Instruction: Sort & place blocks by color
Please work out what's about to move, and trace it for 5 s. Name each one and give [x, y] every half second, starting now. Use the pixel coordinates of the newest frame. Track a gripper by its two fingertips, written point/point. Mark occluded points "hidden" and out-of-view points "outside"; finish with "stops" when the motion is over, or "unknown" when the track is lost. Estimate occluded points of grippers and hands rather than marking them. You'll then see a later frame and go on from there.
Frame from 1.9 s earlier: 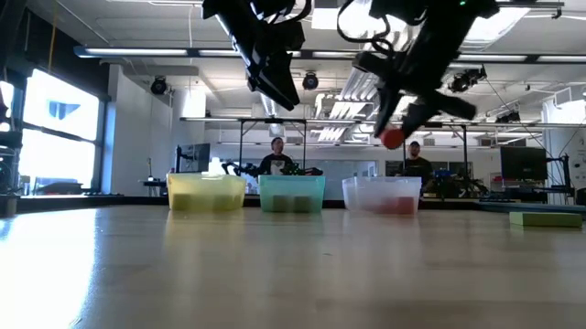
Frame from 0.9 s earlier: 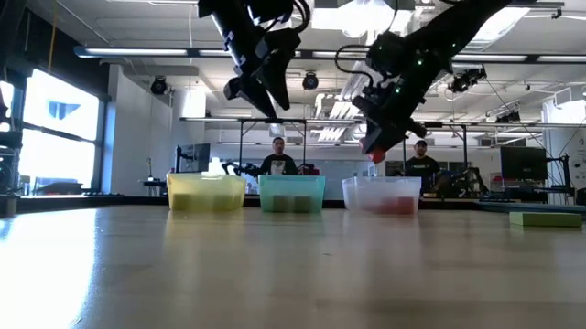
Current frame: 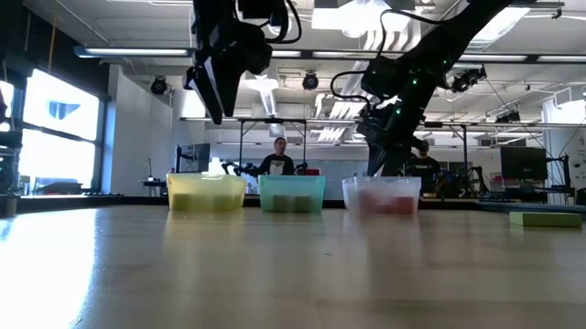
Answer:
orange rectangular block: hidden hidden hidden hidden hidden hidden hidden hidden hidden [66, 193] [184, 169]
robot's left gripper: [219, 122]/[227, 116] [159, 108]/[174, 109] [101, 82]/[123, 81] [30, 58]/[65, 61] outside outside outside outside outside [98, 186]/[112, 183] [242, 154]/[250, 152]
robot's right gripper: [369, 176]/[381, 177] [358, 158]/[370, 161] [356, 155]/[367, 158] [361, 158]/[373, 162] [353, 143]/[364, 152] [352, 140]/[360, 149] [352, 140]/[361, 149] [352, 140]/[361, 149] [351, 140]/[362, 149] [353, 143]/[362, 149] [346, 121]/[355, 126]

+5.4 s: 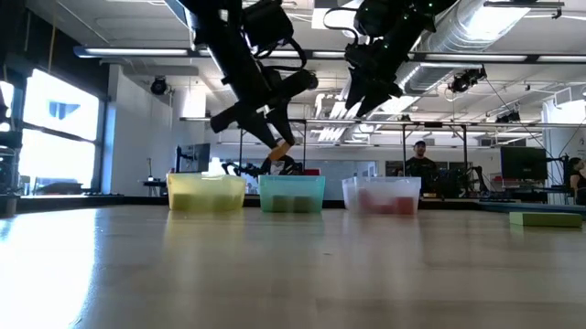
orange rectangular block: [279, 150] [278, 150] [277, 148] [285, 199] stops
green rectangular block: [545, 219] [545, 219] [545, 219] [545, 219] [545, 219] [545, 219] [545, 219] [545, 219] [545, 219] [541, 219] [500, 202]
robot's left gripper: [279, 148]/[286, 145] [279, 147]/[284, 145] [277, 144]/[284, 143] [280, 143]/[289, 140] [281, 142]/[291, 138] stops
robot's right gripper: [347, 110]/[357, 116] [363, 116]/[378, 125] [362, 108]/[381, 117] [392, 104]/[414, 111] [450, 110]/[462, 109] [515, 159]/[514, 153] [540, 187]/[528, 186] [551, 222]/[536, 219] [552, 236]/[546, 232] [544, 235]/[546, 234] [500, 212]/[505, 214]

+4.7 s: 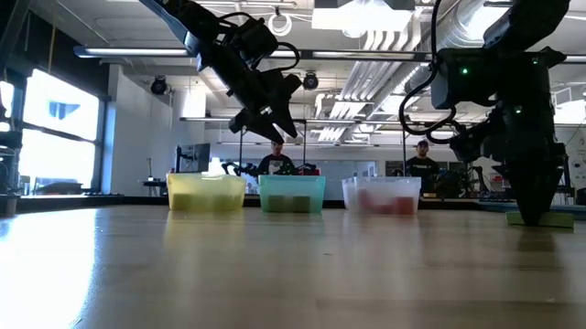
green rectangular block: [539, 219] [474, 190] [409, 161] [367, 129] [341, 95] [326, 76] [327, 78] [327, 77] [330, 64] stops
robot's left gripper: [284, 142]/[294, 137] [287, 141]/[297, 136] [297, 136]/[304, 127] [315, 106]/[317, 90] [325, 81]/[324, 62] [326, 80]/[326, 60] [331, 69]/[330, 50] [331, 75]/[331, 52] [330, 76]/[329, 50] [331, 74]/[331, 48] [335, 70]/[335, 52]
robot's right gripper: [541, 234]/[544, 233] [477, 205]/[484, 209] [400, 169]/[407, 178] [344, 115]/[349, 128] [319, 67]/[321, 81] [320, 68]/[322, 81] [321, 68]/[322, 81] [321, 67]/[322, 80] [324, 54]/[325, 67] stops

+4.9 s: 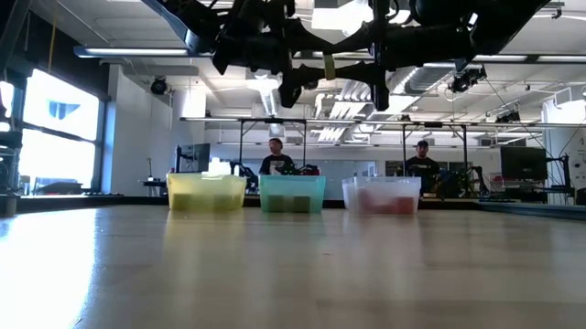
green rectangular block: [329, 66] [328, 70] [322, 83] [274, 138] [233, 158] [219, 183] [214, 200] stops
robot's left gripper: [334, 72]/[334, 50] [335, 64]/[335, 54] [328, 76]/[329, 68] [279, 138]/[283, 135] [228, 154]/[234, 154] [226, 154]/[239, 153] [242, 148]/[254, 142] [265, 91]/[274, 79] [273, 10]/outside outside [190, 9]/outside
robot's right gripper: [323, 55]/[325, 68] [323, 57]/[325, 71] [324, 60]/[329, 89] [328, 71]/[334, 101] [329, 77]/[336, 105] [329, 77]/[336, 106] [327, 70]/[334, 100] [323, 5]/[321, 41] outside outside outside

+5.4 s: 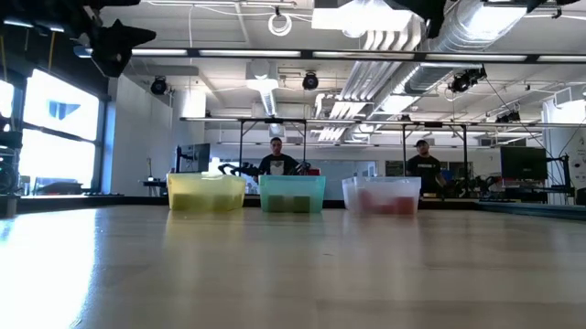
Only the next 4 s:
robot's left gripper: [157, 33]/[144, 4] [140, 46]/[124, 19] [142, 94]/[129, 70] [145, 98]/[134, 75] stops
robot's right gripper: outside outside/[414, 16] [453, 14]/[439, 48] [455, 52]/[444, 82] [453, 78]/[446, 110] stops

